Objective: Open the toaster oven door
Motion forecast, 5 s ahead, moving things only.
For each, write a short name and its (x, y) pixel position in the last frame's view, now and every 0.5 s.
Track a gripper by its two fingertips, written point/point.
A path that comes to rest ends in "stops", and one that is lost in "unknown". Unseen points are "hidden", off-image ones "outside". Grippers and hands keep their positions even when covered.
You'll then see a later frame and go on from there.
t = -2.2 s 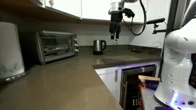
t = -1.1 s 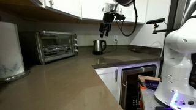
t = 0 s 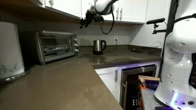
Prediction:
gripper: (85, 27)/(81, 28) (79, 27)/(76, 28) (76, 27)/(72, 28) (76, 27)/(70, 29) (74, 27)/(68, 29) (72, 28)/(69, 29) (69, 32)/(69, 32) (69, 32)/(68, 33) (70, 35)/(69, 35) (72, 32)/(72, 32) (72, 29)/(71, 29)

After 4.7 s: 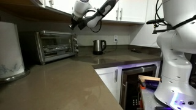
toaster oven door: (58, 45) (58, 45) (58, 45) (59, 45) (59, 45) (60, 46) (61, 46) (62, 47) (62, 47) stops
gripper: (73, 29)/(72, 29) (70, 31)/(69, 31) (68, 33)/(67, 33) (67, 33)/(67, 33) (70, 35)/(70, 35) (71, 35)/(71, 36) (72, 36)/(72, 37) (74, 38)/(74, 38) (75, 40)/(75, 40) (75, 42)/(75, 42) (76, 41)/(76, 42)

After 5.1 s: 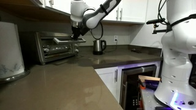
toaster oven door: (63, 48) (63, 48) (64, 49) (64, 50) (64, 50) (65, 50) (65, 51) (65, 51) (66, 52) (66, 53) (67, 54)
gripper: (76, 41)/(76, 41) (77, 41)/(77, 41) (78, 43)/(78, 43) (78, 44)/(78, 44) (79, 44)/(79, 44) (79, 45)/(79, 45) (80, 46)/(80, 47) (80, 47)/(80, 47) (81, 47)/(81, 47) (81, 49)/(81, 49) (82, 51)/(82, 51)

